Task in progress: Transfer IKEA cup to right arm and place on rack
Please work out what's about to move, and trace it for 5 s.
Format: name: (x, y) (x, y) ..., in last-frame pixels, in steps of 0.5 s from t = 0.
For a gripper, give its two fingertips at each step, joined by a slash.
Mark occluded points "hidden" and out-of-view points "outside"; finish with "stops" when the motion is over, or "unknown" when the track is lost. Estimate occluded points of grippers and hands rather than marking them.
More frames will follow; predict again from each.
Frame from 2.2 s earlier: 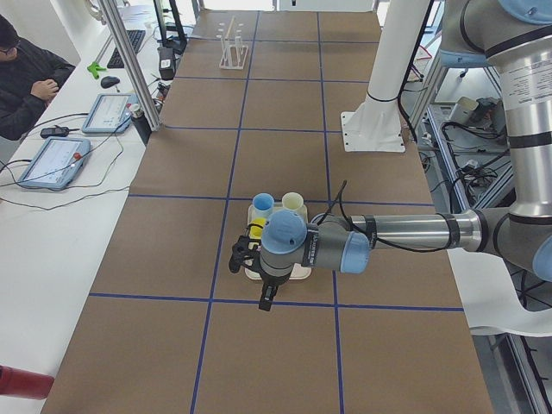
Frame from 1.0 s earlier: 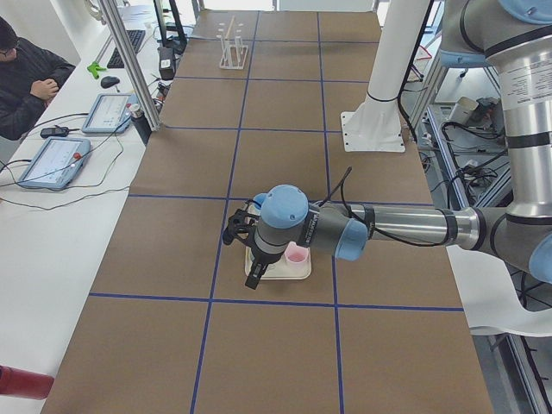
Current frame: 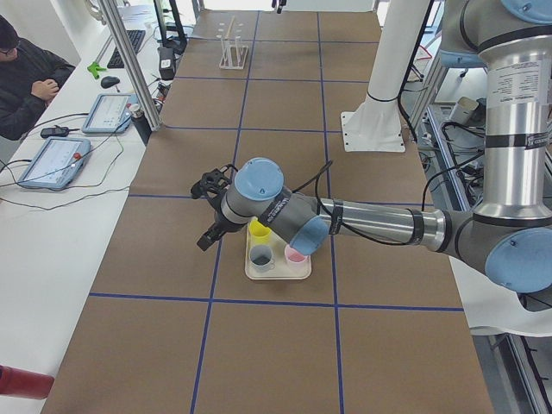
grey cup: (261, 258) hidden hidden hidden hidden (258, 254) (250, 236) (238, 210) (239, 176) (258, 131) (270, 110)
robot's left gripper: (206, 244)/(230, 223) (217, 248)/(240, 229) (226, 270)/(246, 251) (241, 271)/(259, 252) (246, 271)/(260, 257) (251, 263)/(251, 263) (242, 256)/(242, 256) (225, 230)/(226, 230) (233, 180)/(233, 179) (259, 133)/(259, 133) (268, 110)/(268, 109)
robot's right gripper: (280, 14)/(274, 8) (283, 37)/(275, 33) (287, 44)/(279, 41) (288, 44)/(279, 42) (288, 45)/(279, 42) (288, 45)/(279, 42) (284, 46)/(275, 44) (278, 50)/(267, 49) (277, 67)/(264, 65) (292, 82)/(276, 81) (306, 88)/(287, 87)

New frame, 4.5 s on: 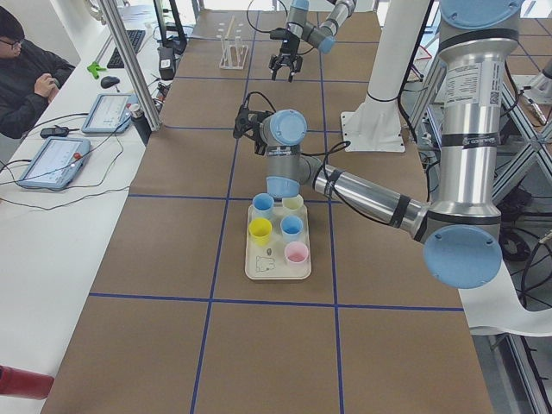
grey cup: (258, 132) (269, 111) (280, 94) (289, 88) (293, 85) (293, 85) (294, 85) (295, 84) (284, 84) (270, 85) (255, 80)
robot's left gripper: (259, 134)/(259, 134) (268, 110)/(268, 110) (282, 97)/(282, 96) (293, 93)/(293, 93) (294, 95)/(294, 94) (293, 97)/(293, 96) (293, 97)/(293, 97) (293, 97)/(293, 94) (288, 108)/(291, 86) (272, 145)/(278, 122) (258, 198)/(271, 176)
robot's right gripper: (291, 82)/(276, 80) (306, 88)/(287, 87) (307, 92)/(288, 90) (307, 91)/(288, 89) (307, 91)/(288, 89) (306, 91)/(288, 89) (306, 91)/(289, 89) (305, 92)/(291, 91) (304, 92)/(290, 91) (291, 95)/(278, 91) (265, 87)/(255, 80)

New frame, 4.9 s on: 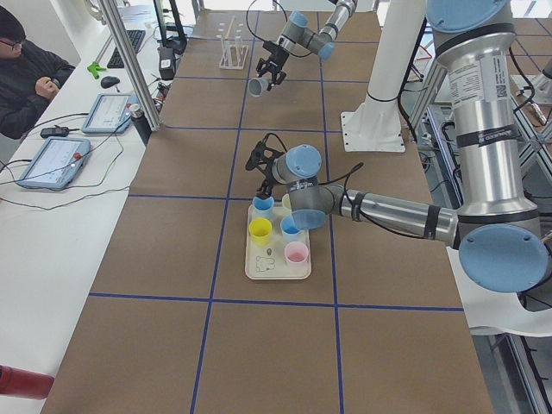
grey cup: (258, 86) (245, 56) (232, 25) (222, 10) (217, 10) (217, 13) (220, 17) (221, 20) (222, 23) (223, 25) (223, 27)
robot's left gripper: (260, 189)/(272, 166) (249, 223)/(266, 201) (249, 230)/(266, 208) (250, 230)/(267, 209) (252, 232)/(269, 210) stops
robot's right gripper: (270, 91)/(259, 84) (253, 62)/(243, 53) (241, 25)/(230, 19) (227, 1)/outside (221, 6)/(211, 5) (225, 10)/(214, 10) (228, 15)/(217, 15) (229, 17)/(218, 17) (229, 18)/(219, 19) stops

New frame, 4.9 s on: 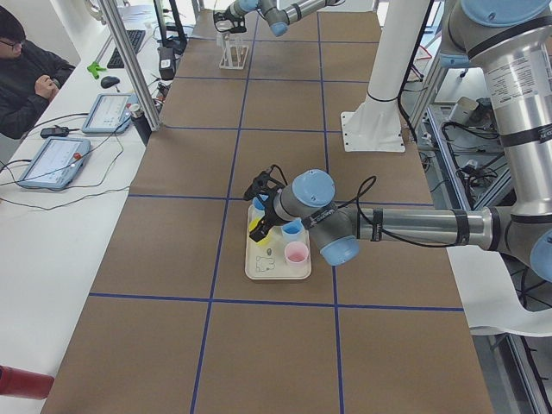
bright yellow cup: (260, 231) (260, 231) (260, 231) (260, 231) (260, 231) (260, 231) (259, 231) (258, 230) (257, 229) (255, 220) (251, 196)
robot's left gripper: (253, 233)/(270, 211) (253, 236)/(269, 214) (249, 241)/(265, 219) (250, 239)/(264, 216) (250, 238)/(261, 215) (250, 240)/(259, 218) (250, 241)/(255, 227) (250, 238)/(253, 231) (252, 237)/(254, 231) (253, 232)/(253, 231) (246, 214)/(246, 214)
robot's right gripper: (232, 21)/(218, 22) (231, 25)/(216, 22) (239, 39)/(223, 30) (256, 55)/(241, 45) (269, 64)/(254, 56) (270, 65)/(256, 57) (270, 65)/(255, 57) (270, 66)/(255, 57) (270, 66)/(255, 57) (270, 66)/(255, 58) (276, 73)/(261, 66)

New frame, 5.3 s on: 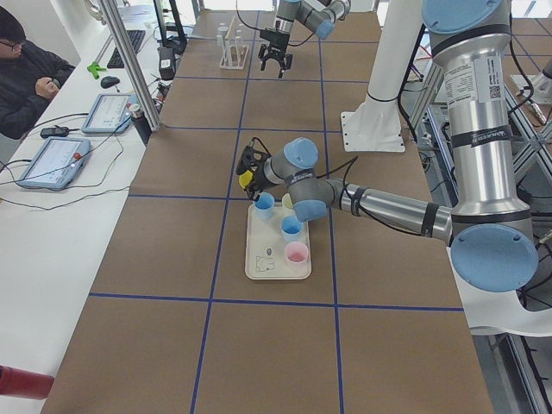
bright yellow cup: (248, 181) (258, 137) (269, 102) (282, 89) (287, 88) (288, 88) (288, 89) (288, 89) hidden hidden (250, 76)
robot's left gripper: (247, 189)/(247, 189) (253, 145)/(253, 144) (274, 107)/(274, 107) (287, 98)/(287, 98) (291, 99)/(292, 98) (292, 99)/(292, 99) (291, 101)/(291, 100) (290, 103)/(291, 97) (282, 117)/(285, 95) (260, 149)/(266, 128) (243, 188)/(255, 171)
robot's right gripper: (281, 78)/(265, 72) (293, 94)/(275, 88) (306, 101)/(287, 97) (305, 102)/(286, 97) (306, 100)/(286, 95) (305, 99)/(286, 95) (303, 100)/(287, 96) (302, 98)/(288, 95) (299, 98)/(285, 95) (277, 99)/(265, 93) (256, 86)/(246, 77)

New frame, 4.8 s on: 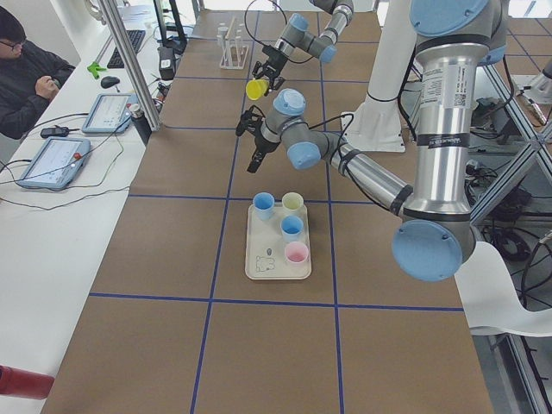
bright yellow cup: (256, 89) (243, 61) (229, 33) (221, 19) (218, 20) (216, 21) (217, 24) (218, 28) (219, 31) stops
robot's left gripper: (250, 171)/(259, 153) (241, 198)/(255, 182) (251, 199)/(261, 178) stops
robot's right gripper: (265, 95)/(254, 87) (249, 69)/(239, 60) (237, 33)/(225, 25) (227, 13)/(215, 8) (225, 9)/(213, 8) (222, 17)/(211, 16) (223, 21)/(212, 20) (224, 23)/(213, 22) (225, 26)/(214, 26) stops

